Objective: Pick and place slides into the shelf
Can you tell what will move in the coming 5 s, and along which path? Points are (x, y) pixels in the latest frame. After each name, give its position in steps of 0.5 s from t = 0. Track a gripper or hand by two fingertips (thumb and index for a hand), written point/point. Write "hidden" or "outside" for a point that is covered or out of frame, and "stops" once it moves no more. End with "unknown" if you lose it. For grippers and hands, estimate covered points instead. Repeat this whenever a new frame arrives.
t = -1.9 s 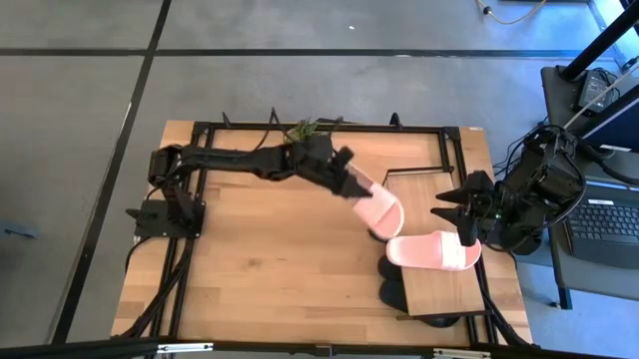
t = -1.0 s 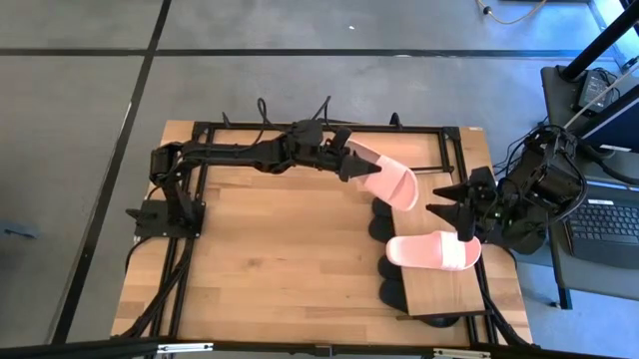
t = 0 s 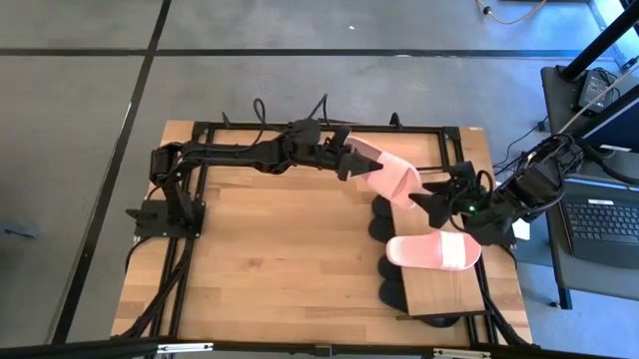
pink slide sandal: (383, 173) (383, 171) (383, 172) (384, 183) (393, 192) (405, 201) (418, 205) (434, 209) (438, 215) (433, 221) (432, 222)
robot's left gripper: (382, 166)/(382, 166) (382, 166)/(382, 166) (381, 170)/(381, 172) (374, 188)/(370, 192) (362, 198)/(360, 202) (339, 207)/(339, 215) (335, 201)/(337, 217) (332, 211)/(336, 227) (331, 206)/(337, 221) stops
robot's right gripper: (410, 196)/(422, 186) (411, 190)/(417, 185) (413, 191)/(414, 190) (414, 195)/(416, 193) (427, 212)/(428, 210) (445, 203)/(445, 202) (458, 202)/(459, 201) (473, 206)/(473, 205) (475, 208)/(475, 207) (470, 217)/(471, 215) (470, 225)/(472, 223)

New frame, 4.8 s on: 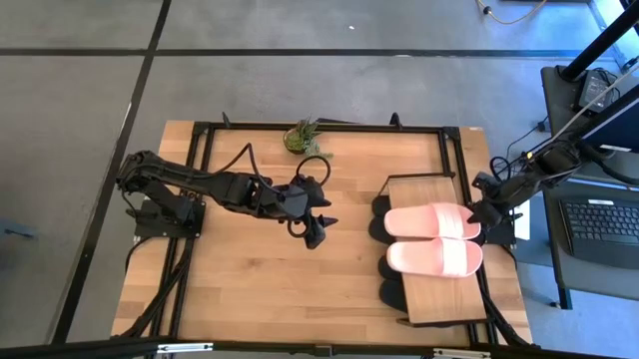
robot's left gripper: (331, 205)/(337, 220) (331, 206)/(337, 221) (331, 208)/(337, 223) (329, 217)/(334, 232) (327, 218)/(332, 235) (334, 202)/(337, 218) (331, 193)/(333, 210) (322, 202)/(323, 219) (292, 175)/(296, 191) (259, 156)/(263, 170) (246, 150)/(251, 162)
robot's right gripper: (470, 223)/(472, 221) (471, 226)/(473, 223) (471, 229)/(477, 222) (474, 215)/(478, 211) (463, 185)/(462, 177) (441, 186)/(440, 171) (427, 185)/(428, 167) (397, 154)/(404, 138) (425, 110)/(439, 100) (469, 101)/(487, 97) (483, 110)/(502, 109)

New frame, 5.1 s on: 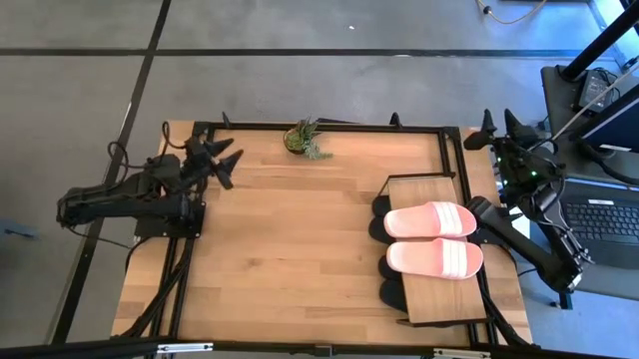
robot's left gripper: (237, 141)/(246, 152) (237, 139)/(246, 147) (236, 138)/(244, 146) (230, 139)/(238, 148) (228, 143)/(237, 150) (232, 146)/(241, 154) (233, 147)/(241, 154) (234, 149)/(242, 156) (238, 152)/(245, 160) (240, 155)/(247, 164) (242, 158)/(248, 166)
robot's right gripper: (486, 110)/(504, 110) (491, 111)/(510, 112) (489, 114)/(507, 115) (500, 121)/(519, 122) (481, 123)/(497, 125) (480, 123)/(497, 124) (479, 124)/(496, 125) (471, 126)/(486, 129) (468, 129)/(484, 132) (462, 130)/(477, 131) (461, 131)/(476, 132)

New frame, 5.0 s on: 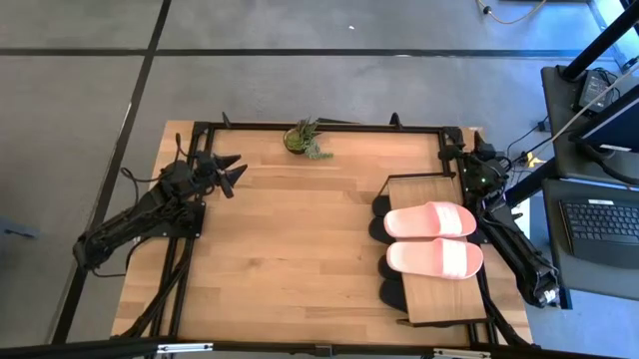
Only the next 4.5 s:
human hand: outside outside outside outside outside outside outside (574, 269)/(553, 261) (568, 260)/(552, 259) (566, 258)/(551, 257)

